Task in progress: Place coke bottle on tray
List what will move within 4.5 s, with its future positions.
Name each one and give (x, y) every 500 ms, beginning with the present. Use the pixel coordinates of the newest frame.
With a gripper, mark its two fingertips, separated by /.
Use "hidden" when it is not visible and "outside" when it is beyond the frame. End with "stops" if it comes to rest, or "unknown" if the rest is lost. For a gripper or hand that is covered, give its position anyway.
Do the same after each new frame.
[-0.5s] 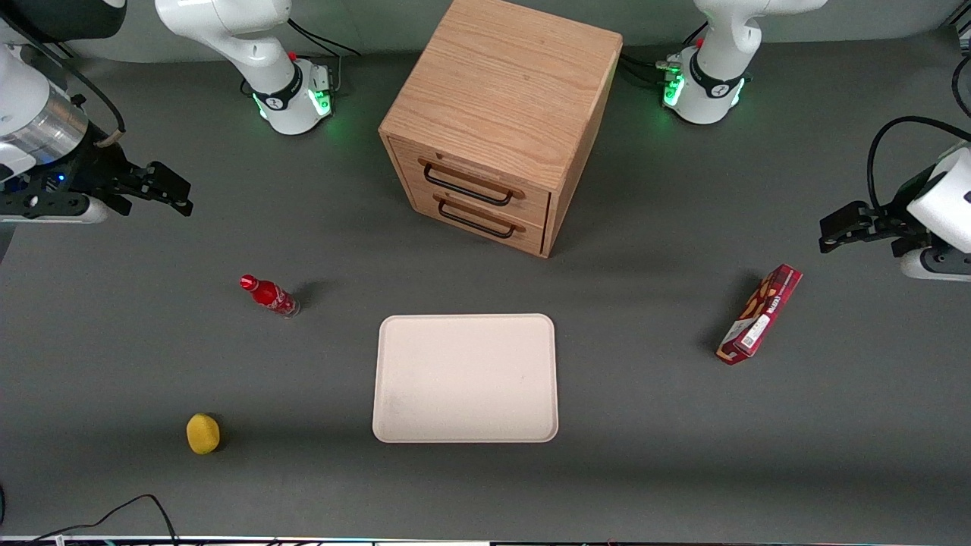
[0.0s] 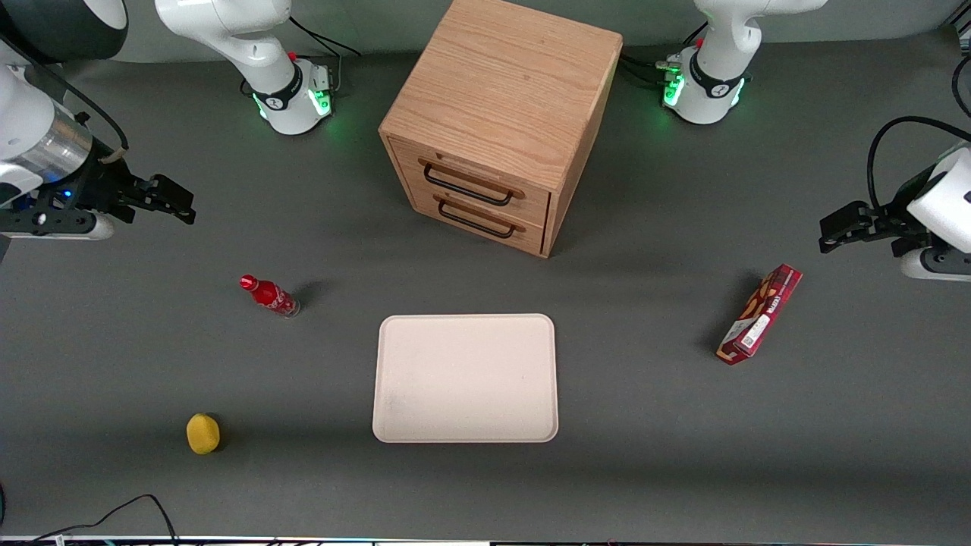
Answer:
red coke bottle: (272, 297) (272, 297) (272, 297) (271, 297) (269, 293) (203, 256) (255, 310) (329, 362) (351, 380) (373, 398)
left gripper: (193, 221)/(193, 200) (218, 242)/(218, 224) (243, 263)/(244, 248) (262, 280)/(264, 269) (252, 279)/(256, 270) (176, 242)/(179, 232) (235, 302)/(239, 291) (320, 359)/(327, 348) (345, 379)/(354, 368) (371, 398)/(381, 388)

